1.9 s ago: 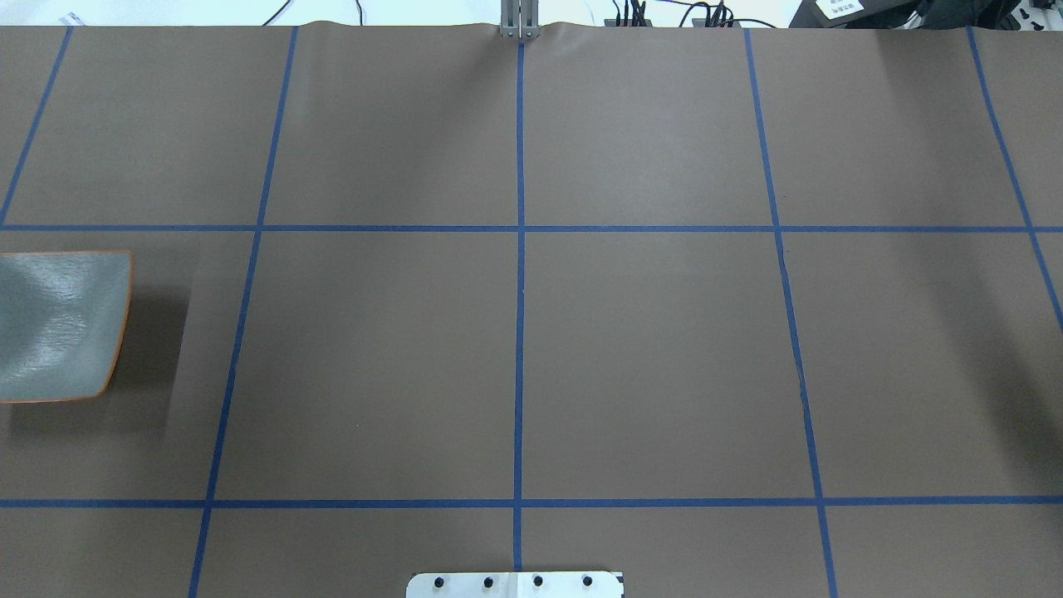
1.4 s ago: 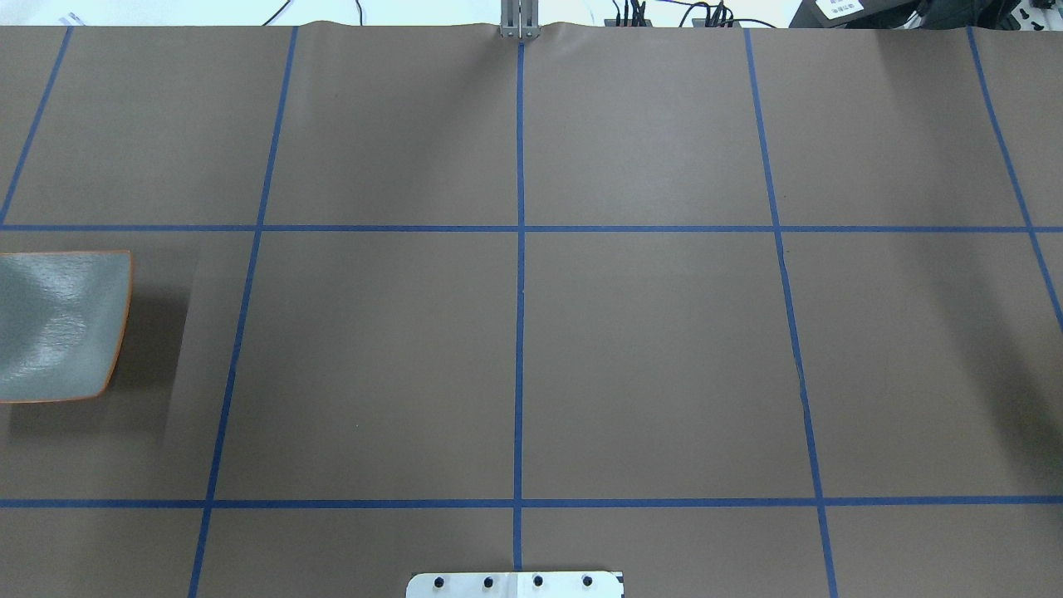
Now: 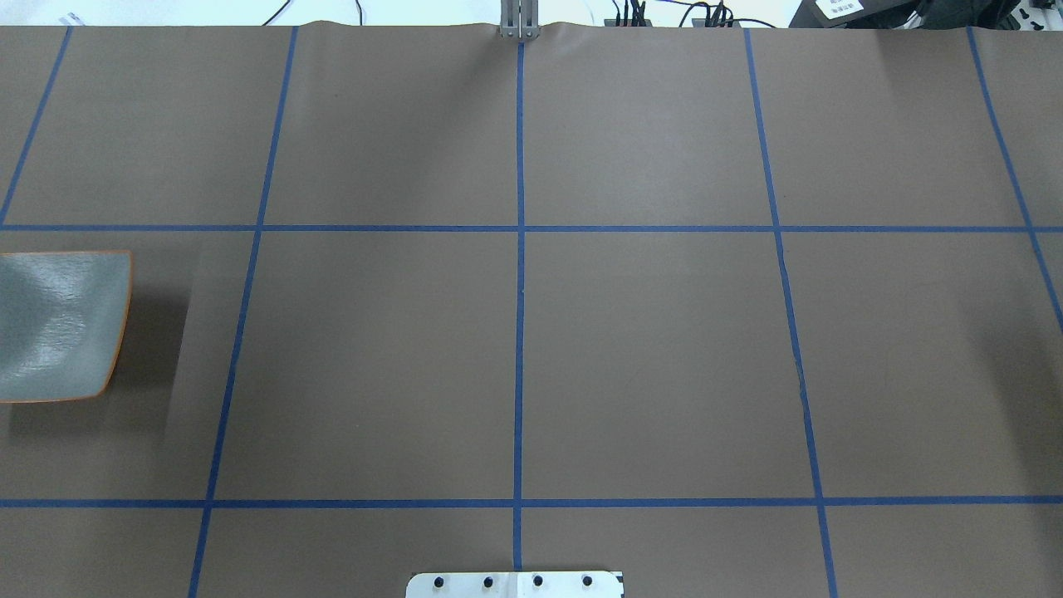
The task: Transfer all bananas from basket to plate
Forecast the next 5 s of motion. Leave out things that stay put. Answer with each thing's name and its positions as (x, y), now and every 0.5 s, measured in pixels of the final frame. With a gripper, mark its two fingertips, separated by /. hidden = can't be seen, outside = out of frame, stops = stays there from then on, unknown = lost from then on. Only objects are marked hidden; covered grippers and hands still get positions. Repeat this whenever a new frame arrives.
robot's left gripper: outside outside outside outside outside outside outside outside outside outside outside/(36, 173)

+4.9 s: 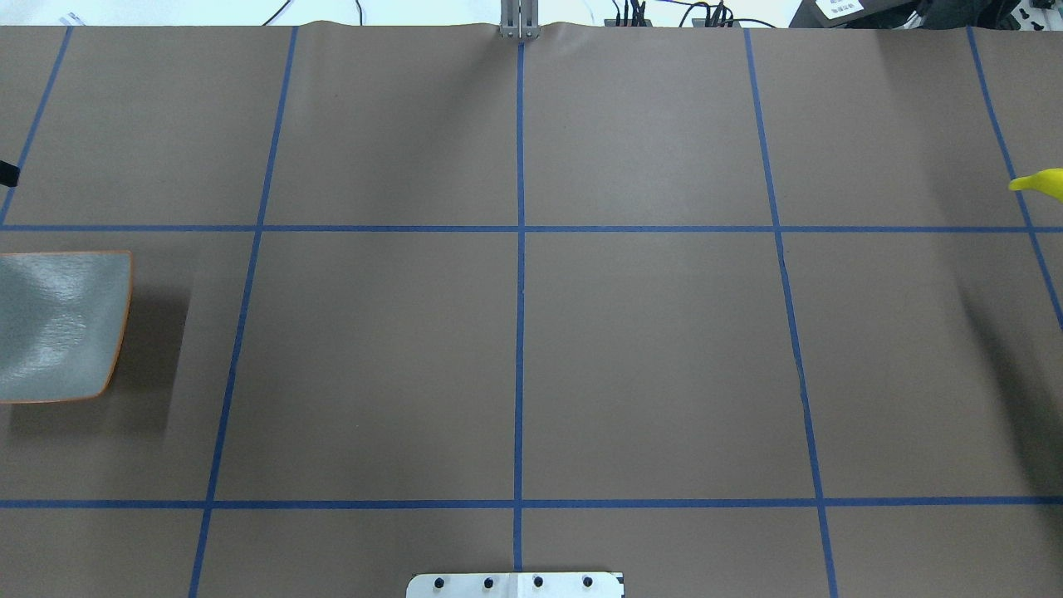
bright yellow banana: (1051, 189) (910, 185) (739, 201) (643, 225) (613, 229) (605, 232) (598, 237) (593, 242) (583, 248) (568, 254) (415, 249)
robot's left gripper: outside/(13, 179) (157, 172)/(219, 153) (315, 160)/(376, 127) (458, 162)/(516, 117) (531, 186)/(581, 134) (556, 207)/(604, 153) (570, 223)/(618, 172) (579, 223)/(621, 178) (595, 214)/(618, 189) (586, 214)/(607, 192) (433, 223)/(452, 208)
robot's right gripper: outside (903, 220)/(923, 223) (716, 238)/(738, 244) (628, 267)/(651, 276) (603, 270)/(627, 279) (593, 268)/(616, 276) (586, 268)/(609, 276) (580, 271)/(603, 279) (578, 272)/(602, 280) (593, 264)/(650, 284) (668, 236)/(721, 260)

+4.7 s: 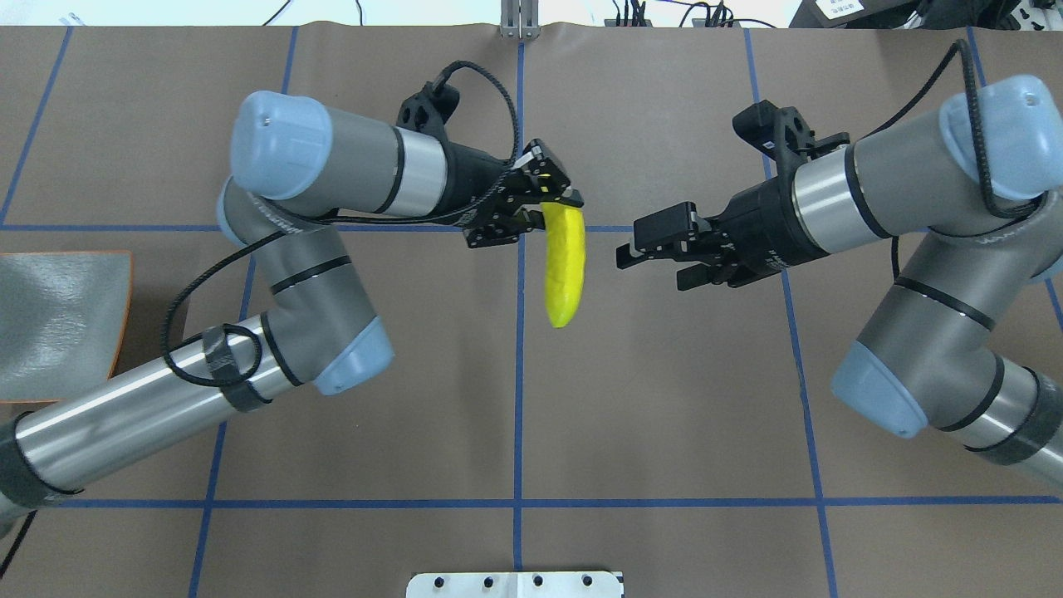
bright yellow banana: (563, 256) (343, 246) (162, 251) (51, 286) (14, 299) (9, 302) (7, 308) (28, 314) (56, 319) stops
robot's left gripper: (559, 220)/(579, 199) (351, 212)/(369, 198) (130, 242)/(147, 236) (43, 281)/(63, 280) (14, 296)/(37, 297) (6, 301)/(30, 300) outside/(26, 310) outside/(31, 312) outside/(53, 298) (21, 271)/(81, 271) (26, 262)/(86, 262)
robot's right gripper: (618, 260)/(673, 281) (687, 224)/(740, 249) (719, 210)/(771, 236) (728, 212)/(779, 239) (734, 214)/(785, 241) (734, 216)/(785, 242) (734, 218)/(785, 244) (733, 218)/(783, 244) (745, 216)/(794, 242) (851, 203)/(900, 226) (1037, 215)/outside

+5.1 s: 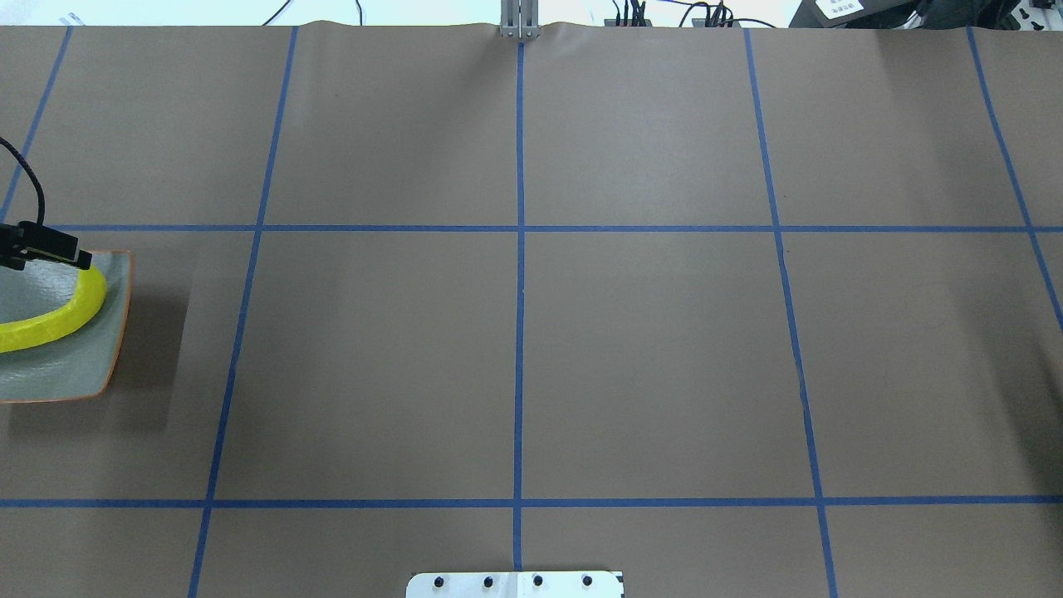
robot's left gripper: (26, 262)/(86, 262) (27, 263)/(88, 260) (28, 262)/(90, 259) (28, 262)/(89, 259) (28, 262)/(89, 259) (29, 262)/(90, 259) (29, 261)/(90, 258) (30, 260)/(91, 257) (53, 244)/(113, 237) (135, 187)/(192, 171) (336, 193)/(394, 172)
robot's right gripper: (1061, 226)/outside outside outside outside outside outside outside outside outside (1058, 227)/outside (864, 214)/(885, 222)

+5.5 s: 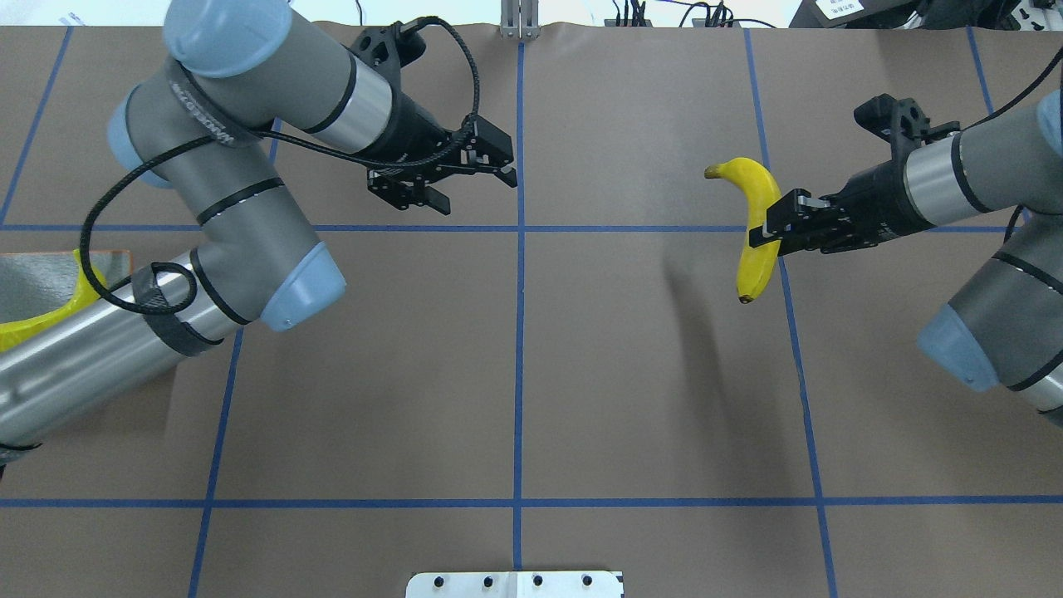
yellow banana with brown tips: (756, 223) (691, 233) (656, 247) (635, 262) (627, 266) (621, 272) (616, 280) (615, 282) (600, 277) (497, 273) (227, 288)
robot's left gripper: (450, 204)/(511, 180) (532, 214)/(593, 180) (568, 224)/(629, 189) (583, 239)/(644, 204) (585, 240)/(646, 205) (590, 239)/(650, 205) (605, 237)/(643, 215) (609, 238)/(637, 222) (590, 236)/(617, 219) (408, 224)/(432, 213) (232, 257)/(255, 257)
robot's right gripper: (751, 241)/(773, 248) (681, 253)/(704, 263) (645, 267)/(668, 276) (628, 272)/(652, 281) (618, 270)/(642, 279) (612, 280)/(636, 288) (609, 285)/(633, 293) (612, 273)/(643, 284) (636, 251)/(688, 271) (689, 234)/(739, 257) (727, 242)/(774, 264)

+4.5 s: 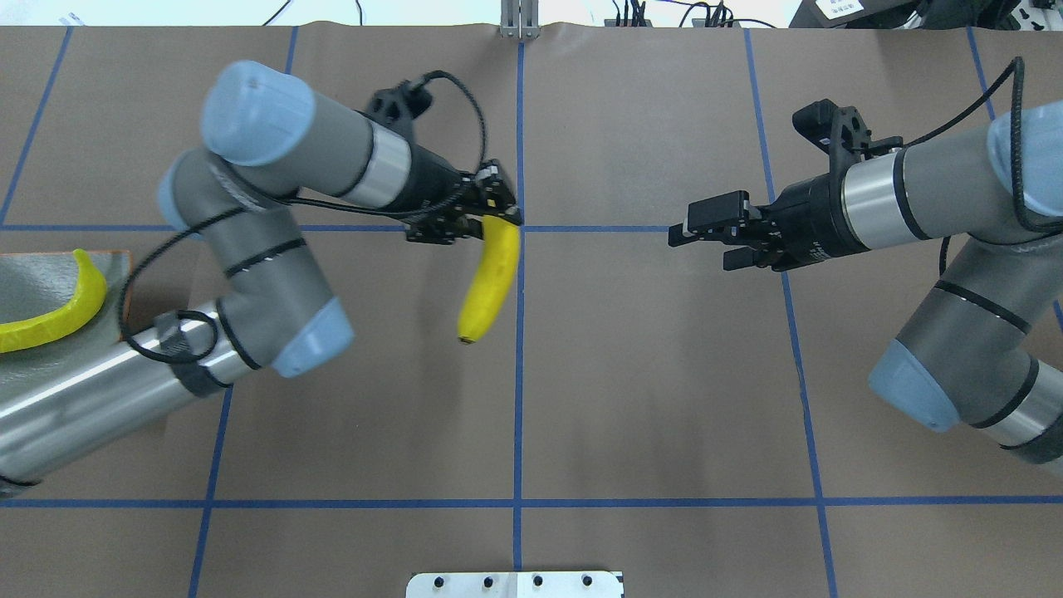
yellow banana with brown tips: (492, 272) (212, 289) (90, 287) (31, 261) (17, 247) (7, 239) (18, 262) (24, 279) (30, 297) (33, 303) (36, 306)
robot's left gripper: (397, 225)/(420, 214) (224, 259)/(246, 259) (103, 254)/(127, 264) (43, 245)/(69, 261) outside/(25, 261) outside/(19, 257) (13, 252)/(39, 271) (20, 257)/(47, 277) (16, 240)/(68, 280) (36, 233)/(93, 273) (62, 227)/(123, 260)
robot's right gripper: (692, 233)/(741, 257) (728, 242)/(775, 264) (732, 241)/(779, 261) (731, 239)/(778, 260) (729, 241)/(776, 262) (727, 244)/(774, 264) (726, 245)/(773, 265) (725, 245)/(773, 265) (725, 245)/(772, 265) (738, 247)/(785, 268) (821, 255)/(864, 277)

